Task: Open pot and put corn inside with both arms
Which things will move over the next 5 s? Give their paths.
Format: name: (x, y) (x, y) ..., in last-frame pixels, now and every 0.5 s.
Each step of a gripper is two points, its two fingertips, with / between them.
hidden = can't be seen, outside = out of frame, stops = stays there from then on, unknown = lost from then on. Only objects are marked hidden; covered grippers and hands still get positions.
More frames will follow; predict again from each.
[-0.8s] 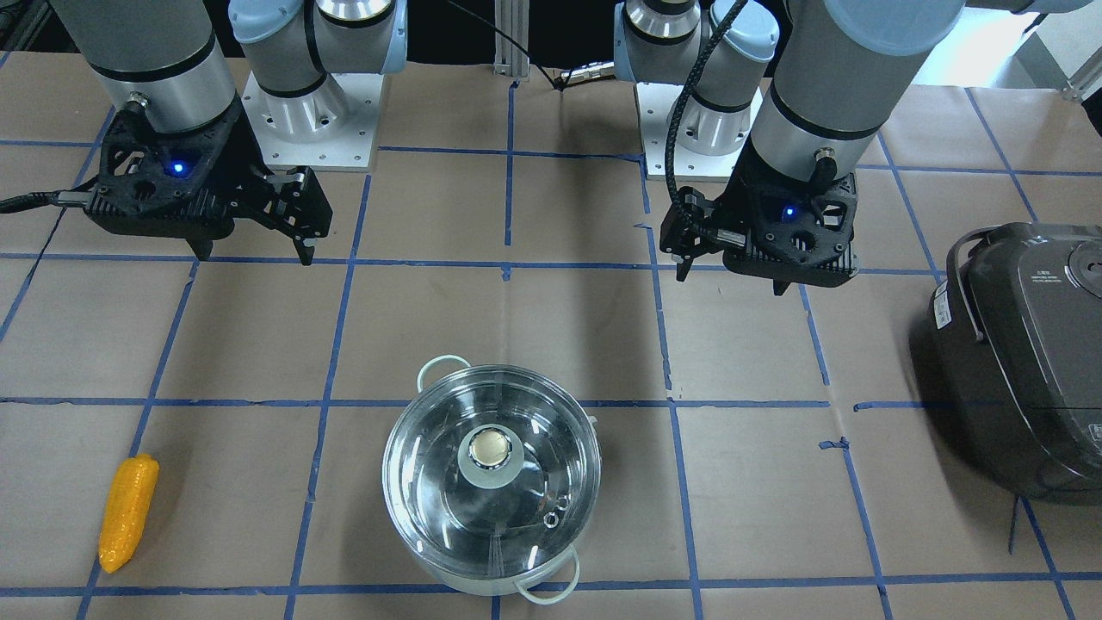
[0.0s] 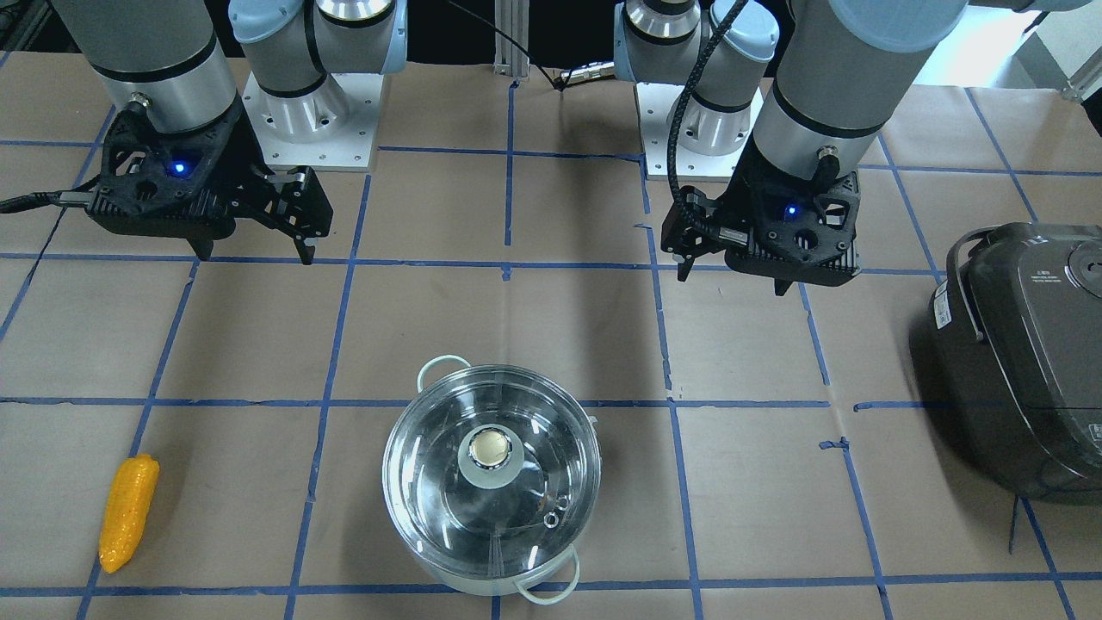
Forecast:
glass pot lid: (491, 470) (491, 470) (491, 470) (491, 470) (490, 471) (489, 471) (535, 477) (662, 491) (778, 507) (775, 517) (769, 522)
robot's left gripper: (772, 289)/(684, 276) (769, 309)/(679, 295) (642, 390)/(553, 380) (538, 439)/(453, 432) (529, 448)/(448, 441) (515, 450)/(461, 446) (517, 423)/(472, 420) (673, 400)/(624, 396) (804, 486)/(762, 486) (793, 512)/(756, 512) (803, 508)/(761, 507)
robot's right gripper: (309, 260)/(216, 256) (310, 260)/(217, 256) (311, 260)/(219, 256) (311, 260)/(218, 256) (310, 260)/(217, 256) (309, 260)/(216, 257) (310, 260)/(217, 257) (309, 261)/(216, 257) (294, 271)/(200, 268) (192, 350)/(98, 338) (125, 499)/(42, 490)

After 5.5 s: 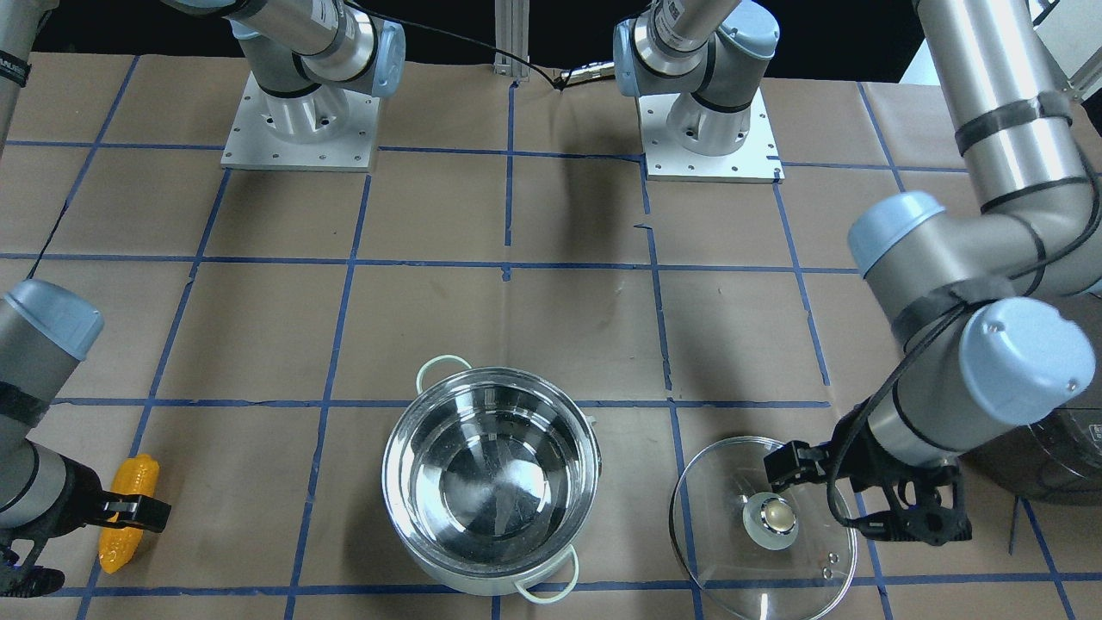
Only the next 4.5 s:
yellow corn cob: (127, 512) (143, 499) (158, 486) (204, 478) (391, 492) (490, 499) (495, 497) stops
robot's left gripper: (847, 482)/(774, 482) (862, 329)/(776, 326) (817, 275)/(731, 265) stops
robot's right gripper: (159, 526)/(88, 521) (157, 517)/(107, 515) (116, 507)/(81, 506) (235, 473)/(195, 476) (449, 489)/(412, 493) (513, 488)/(481, 490) (522, 482)/(477, 486) (517, 438)/(435, 445) (374, 327)/(287, 323) (325, 248)/(239, 239)

